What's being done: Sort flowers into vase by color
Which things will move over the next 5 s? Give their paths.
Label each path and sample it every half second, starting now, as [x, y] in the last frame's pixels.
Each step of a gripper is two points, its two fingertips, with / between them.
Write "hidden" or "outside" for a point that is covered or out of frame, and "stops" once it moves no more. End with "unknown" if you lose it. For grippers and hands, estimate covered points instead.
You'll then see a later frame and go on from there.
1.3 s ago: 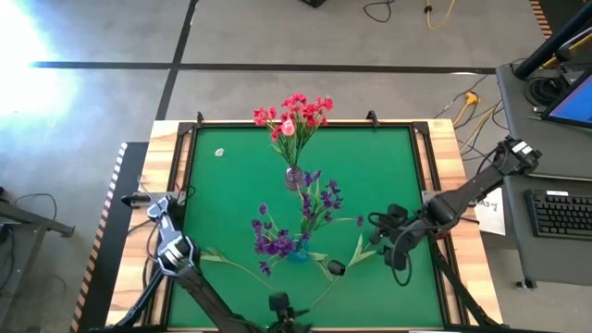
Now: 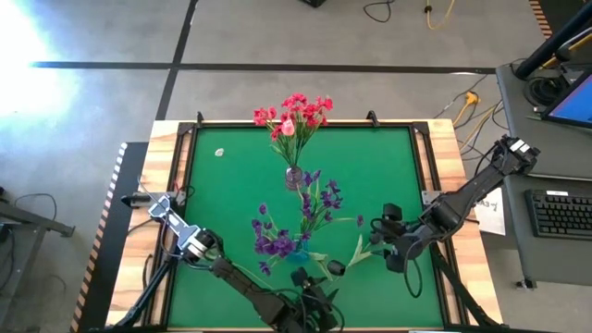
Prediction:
black tulip with green stem: [357, 259] [357, 259] [357, 259] [357, 260] [362, 266] [365, 271] [361, 273] [357, 275] stops
robot's left gripper: [330, 278]/[337, 289] [330, 283]/[336, 294] [326, 283]/[331, 293] [326, 289]/[327, 291] [327, 292]/[327, 292] [323, 295]/[323, 295] [316, 301]/[316, 301] [313, 298]/[315, 303] [327, 290]/[332, 302] [340, 280]/[345, 291] [340, 278]/[344, 285]

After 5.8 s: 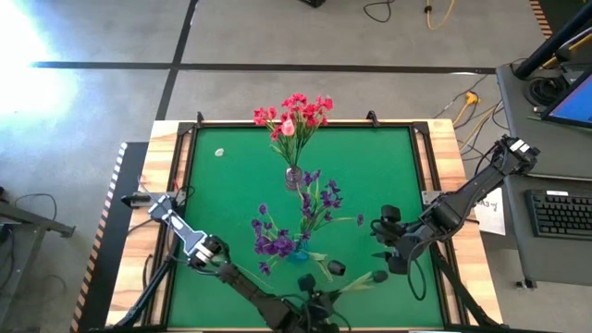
black tulip with green stem: [356, 285] [363, 296] [365, 314] [375, 316] [384, 298] [389, 295] [390, 289] [389, 280] [391, 270] [388, 273] [366, 281]
robot's left gripper: [340, 290]/[340, 290] [341, 305]/[341, 305] [336, 322]/[336, 322] [342, 330]/[342, 330] [357, 307]/[357, 307] [361, 300]/[361, 300] [362, 294]/[364, 298] [365, 314]/[369, 327] [339, 327]/[338, 330] outside [300, 321]/[300, 321]
robot's right gripper: [374, 256]/[372, 237] [376, 256]/[373, 237] [383, 258]/[374, 239] [383, 281]/[370, 261] [376, 304]/[362, 282] [373, 308]/[363, 293] [368, 301]/[367, 300] [372, 290]/[371, 290] [379, 279]/[378, 279] [381, 285]/[381, 284] [367, 288]/[367, 288]

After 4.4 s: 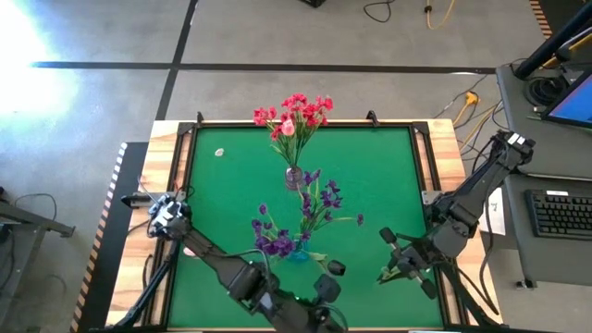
black tulip with green stem: [392, 271] [370, 279] [349, 288] [329, 288] [315, 254] [310, 244] [310, 243] [308, 240] stops
robot's left gripper: [342, 331]/[342, 331] [309, 330]/[309, 330] [263, 273]/[263, 273] [245, 249]/[245, 249] [243, 240]/[243, 240] stops
robot's right gripper: [380, 283]/[380, 282] [372, 287]/[372, 287] [340, 292]/[340, 292] [316, 287]/[316, 286] [309, 251]/[309, 250] [304, 241]/[305, 240] [305, 244]/[305, 243] [304, 241]/[304, 241] [304, 241]/[304, 240] [302, 239]/[303, 236] [301, 240]/[303, 232]

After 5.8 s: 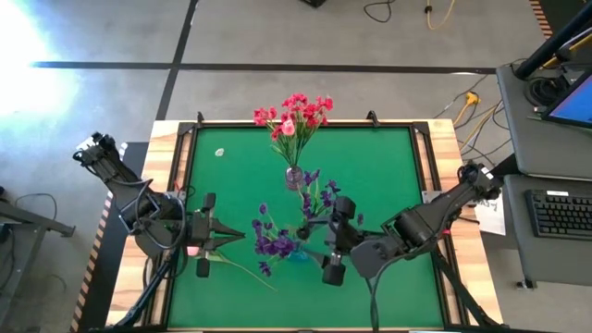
pink tulip with green stem: [220, 261] [220, 261] [220, 261] [220, 261] [222, 262] [221, 263] [219, 264] [216, 266] [213, 274] [204, 302] [229, 325]
robot's left gripper: [244, 237]/[244, 237] [239, 238]/[239, 238] [232, 266]/[232, 266] [223, 261]/[224, 266] [225, 255]/[225, 265] [224, 256]/[224, 264] [222, 260]/[222, 261] [220, 263]/[220, 263] [217, 265]/[217, 265] [205, 301]/[205, 301] outside
robot's right gripper: [304, 248]/[310, 223] [309, 252]/[313, 223] [311, 250]/[314, 221] [311, 250]/[314, 221] [311, 250]/[314, 221] [311, 250]/[314, 221] [311, 250]/[314, 221] [313, 248]/[316, 218] [322, 227]/[327, 196] [326, 244]/[325, 212] [353, 273]/[346, 241]

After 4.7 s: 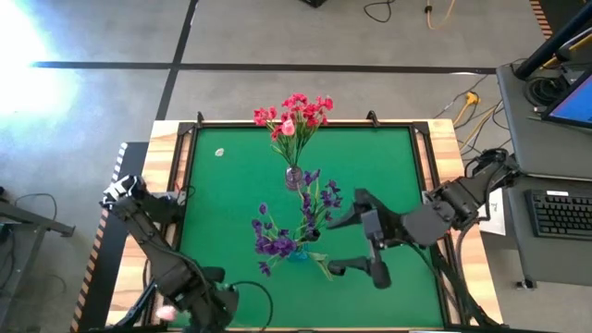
pink tulip with green stem: [199, 318] [244, 328] [269, 326] [278, 307] [280, 301] [291, 292] [294, 291] [304, 295] [344, 297] [377, 246] [377, 240]
robot's left gripper: [207, 317]/[207, 317] outside outside outside [285, 313]/[285, 313] [296, 295]/[296, 295] [298, 290]/[298, 290] [295, 284]/[298, 293] [291, 299]/[294, 316] [301, 307]/[299, 320] [319, 319]/[315, 331]
robot's right gripper: [332, 262]/[327, 230] [361, 289]/[351, 255] [367, 323]/[352, 289] [339, 324]/[334, 291] outside/[307, 301] [296, 324]/[291, 290] [290, 304]/[288, 291] [297, 306]/[297, 306] [346, 317]/[346, 317] [365, 265]/[365, 265] [359, 257]/[359, 257]

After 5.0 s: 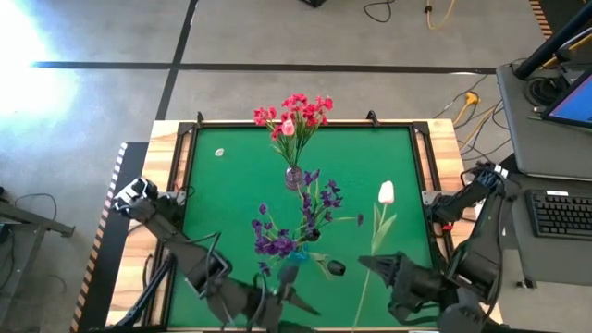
pink tulip with green stem: [377, 240] [372, 241] [352, 237] [344, 235] [345, 236] [348, 237] [327, 247] [243, 288] [254, 277] [267, 257] [263, 261]
robot's left gripper: [319, 319]/[315, 331] [338, 287]/[336, 305] [348, 281]/[346, 307] [349, 282]/[347, 300] [349, 288]/[349, 289] [347, 294]/[347, 294] [336, 291]/[336, 291] [295, 269]/[295, 269] [290, 247]/[290, 247] [299, 235]/[299, 235] [304, 233]/[304, 233]
robot's right gripper: [359, 257]/[359, 257] [356, 264]/[356, 264] [337, 263]/[337, 263] [330, 261]/[330, 261] [330, 262]/[329, 264] [331, 263]/[330, 267] [334, 259]/[334, 262] [344, 239]/[350, 231] [319, 261]/[318, 242] [293, 257]/[290, 239] [278, 251]/[278, 234]

